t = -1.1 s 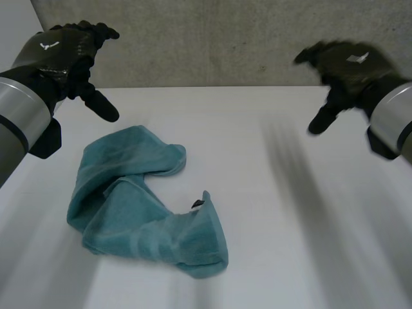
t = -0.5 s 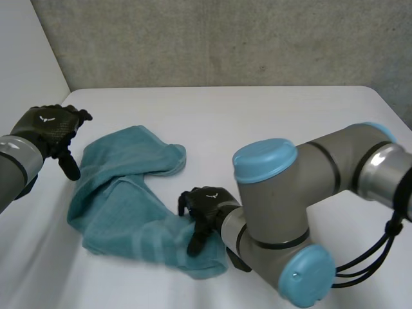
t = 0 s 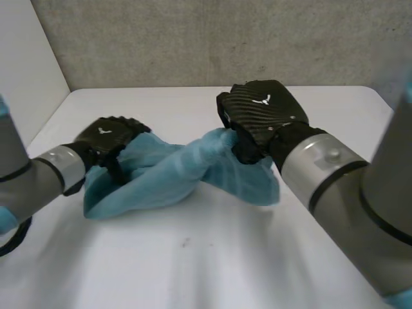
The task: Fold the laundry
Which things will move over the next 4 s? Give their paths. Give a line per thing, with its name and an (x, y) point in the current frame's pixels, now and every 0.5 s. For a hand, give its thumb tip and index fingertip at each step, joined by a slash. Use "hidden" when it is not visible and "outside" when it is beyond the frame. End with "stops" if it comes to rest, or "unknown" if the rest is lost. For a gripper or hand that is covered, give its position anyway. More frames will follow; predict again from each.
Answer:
teal towel: (177, 173) (223, 144) (250, 134) (254, 116) (252, 127) (218, 150) (194, 168) (204, 167) (207, 168)
left hand: (122, 182)/(149, 130) (142, 110)/(161, 67) (119, 64)/(127, 4) (192, 147)/(207, 91) (230, 158)/(244, 127) (201, 171)/(214, 136) (175, 178)/(188, 132) (124, 197)/(134, 138) (94, 200)/(98, 151)
right hand: (236, 147)/(227, 127) (288, 75)/(278, 52) (305, 31)/(301, 8) (290, 29)/(290, 6) (285, 55)/(275, 26) (292, 107)/(281, 84) (306, 152)/(295, 133) (328, 163)/(319, 142) (329, 169)/(321, 148)

